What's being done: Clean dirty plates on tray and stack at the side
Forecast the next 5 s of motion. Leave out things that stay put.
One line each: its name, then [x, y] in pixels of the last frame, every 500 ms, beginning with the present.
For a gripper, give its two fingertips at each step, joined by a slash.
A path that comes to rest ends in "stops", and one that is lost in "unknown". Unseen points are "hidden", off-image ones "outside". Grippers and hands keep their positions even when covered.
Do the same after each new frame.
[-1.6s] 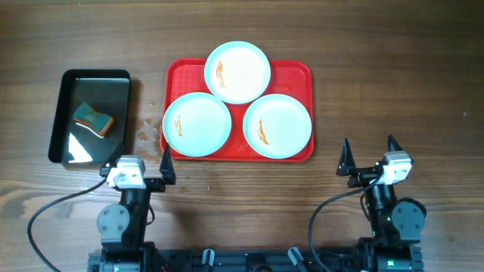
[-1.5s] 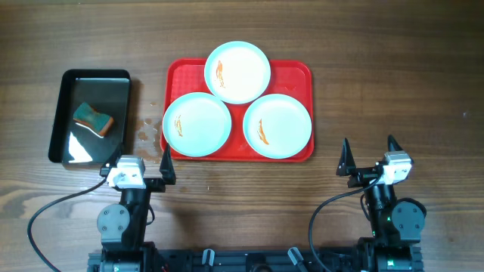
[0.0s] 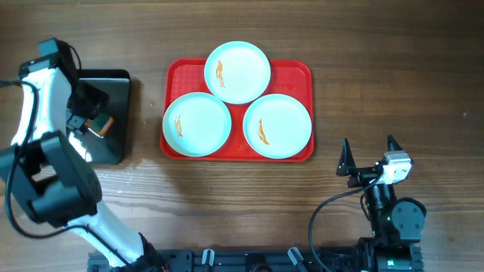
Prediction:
green and orange sponge: [93, 120] [95, 122] [96, 123] [95, 122] [97, 126] [105, 123] [78, 87] [84, 83] [76, 56] [164, 82] [204, 117]
robot's left gripper: [86, 129]/[102, 111] [99, 128]/[99, 127] [81, 130]/[100, 107] [87, 116]/[91, 112] [83, 131]/[101, 116] [100, 122]/[100, 122] [73, 80]/[73, 80] [79, 61]/[79, 61] [80, 75]/[80, 75] [171, 83]/[172, 83] [211, 126]/[211, 126]

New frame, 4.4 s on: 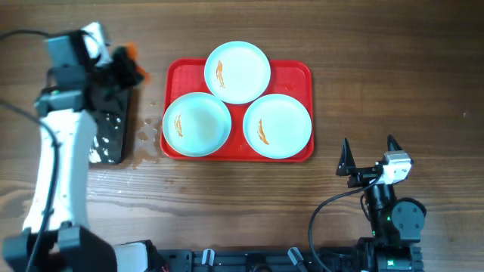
green and orange sponge: [132, 64] [202, 113] [206, 129] [190, 131] [187, 131] [187, 131] [187, 132] [188, 133] [185, 128] [193, 133] [176, 131]
robot's left gripper: [137, 67]/[137, 67] [209, 122]/[209, 122] [203, 128]/[203, 128] [184, 128]/[184, 128] [183, 128]/[183, 128] [183, 128]/[183, 128] [195, 122]/[195, 122] [189, 129]/[194, 128] [173, 130]/[173, 130] [200, 127]/[200, 127] [166, 133]/[166, 133]
robot's right gripper: [345, 139]/[387, 136] [345, 139]/[387, 136] [345, 145]/[358, 132] [292, 56]/[306, 68] [222, 98]/[246, 102] [221, 118]/[231, 118] [228, 121]/[229, 121] [228, 122]/[228, 122] [227, 123]/[227, 123] stops

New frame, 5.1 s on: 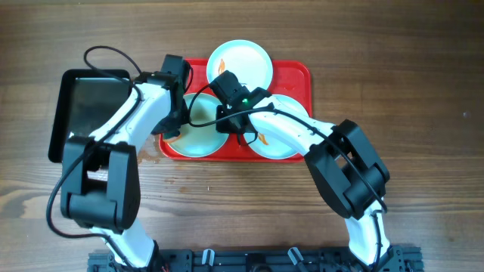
green and orange sponge: [171, 131] [206, 127] [173, 133] [170, 130] [170, 134] [166, 134] [166, 133] [168, 132] [169, 132] [170, 130] [172, 123]
light blue plate: [196, 125] [198, 125] [197, 125] [222, 105] [235, 89] [235, 85] [264, 73] [320, 77] [362, 101] stops
light blue plate: [240, 70] [240, 70] [240, 70] [241, 70] [242, 70] [242, 70] [242, 70] [242, 70] [242, 70] [235, 76] [216, 89]
robot's left gripper: [167, 128]/[167, 128] [202, 126]/[202, 126] [167, 133]/[167, 133] [173, 123]/[173, 123] [169, 129]/[169, 129] [163, 129]/[163, 129] [165, 128]/[165, 128] [166, 126]/[166, 126] stops
robot's right gripper: [231, 125]/[231, 125] [233, 124]/[233, 124] [232, 125]/[233, 125] [243, 91]/[243, 91] [269, 68]/[269, 68] [253, 69]/[254, 69] [241, 91]/[241, 91] [383, 76]/[383, 76] [356, 74]/[371, 90] [270, 65]/[298, 69] [267, 72]/[268, 72]

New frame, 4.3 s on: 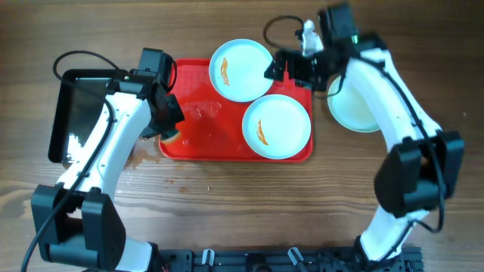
green and orange sponge: [169, 132] [171, 126] [173, 119] [175, 119] [191, 130] [190, 133] [186, 130] [199, 130] [178, 136] [181, 133] [190, 127]
light blue plate: [242, 70] [223, 84] [205, 97] [201, 119] [197, 125] [195, 127] [195, 127] [196, 127] [195, 128] [197, 128] [201, 126]
robot's left gripper: [166, 125]/[166, 125] [167, 125]/[167, 125] [169, 113]/[169, 113] [169, 112]/[169, 112] [190, 124]/[190, 124] [200, 131]/[200, 131] [171, 128]/[171, 128] [202, 128]/[202, 128] [168, 131]/[168, 131] [166, 120]/[166, 120] [195, 126]/[195, 126]
robot's right gripper: [267, 74]/[296, 82] [264, 67]/[278, 67] [251, 86]/[251, 86] [234, 122]/[235, 122] [228, 127]/[229, 127] [228, 127]/[229, 127] [228, 126]/[228, 126] [229, 125]/[229, 125] [228, 125]/[228, 125] [229, 128]/[229, 128] [236, 127]/[236, 127]

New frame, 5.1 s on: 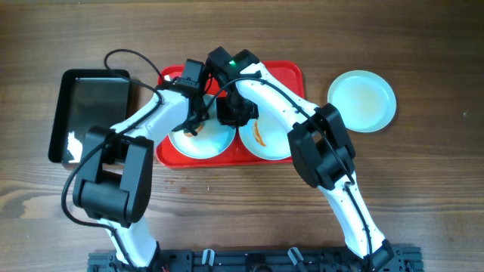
green and orange sponge: [192, 126] [196, 131] [202, 135] [193, 137] [183, 138] stops
light blue plate: [202, 126] [203, 125] [206, 121] [223, 95] [240, 69] [260, 57] [263, 51] [293, 51] [355, 64] [373, 90] [362, 100]
robot's left gripper: [186, 122]/[186, 122] [158, 135]/[158, 135] [202, 131]/[202, 131] [167, 133]/[167, 133] [174, 130]/[174, 130] [176, 129]/[176, 129] [176, 131]/[176, 131] [177, 130]/[177, 130] stops
robot's right gripper: [236, 127]/[236, 127] [230, 129]/[230, 129] [237, 124]/[238, 124] [236, 125]/[236, 125] [244, 88]/[244, 88] [290, 44]/[291, 44] [300, 31]/[300, 31] [300, 48]/[300, 48] [398, 83]/[398, 83] [400, 107]/[400, 107] [380, 109]/[394, 122]

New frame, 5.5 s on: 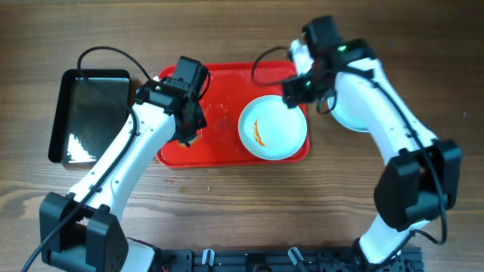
green and orange sponge: [188, 136] [188, 136] [188, 136] [189, 135] [189, 135] [194, 133] [201, 131] [208, 129] [213, 127] [217, 129] [224, 122]
light blue plate: [272, 128] [272, 128] [248, 129] [223, 130] [219, 130] [215, 134] [210, 140] [216, 128] [217, 123] stops
robot's left gripper: [184, 127]/[184, 127] [184, 127]/[184, 127] [184, 127]/[184, 127] [184, 127]/[184, 127] [185, 126]/[185, 126] [193, 126]/[193, 126] [203, 125]/[203, 125] [208, 123]/[208, 123] [222, 122]/[222, 122] [192, 124]/[192, 124] [217, 113]/[217, 113]
robot's right gripper: [286, 101]/[311, 94] [286, 116]/[303, 108] [271, 121]/[278, 119] [252, 116]/[266, 116] [251, 130]/[255, 131] [251, 121]/[251, 121] [239, 125]/[239, 125] [246, 113]/[246, 113] [249, 117]/[249, 117] stops

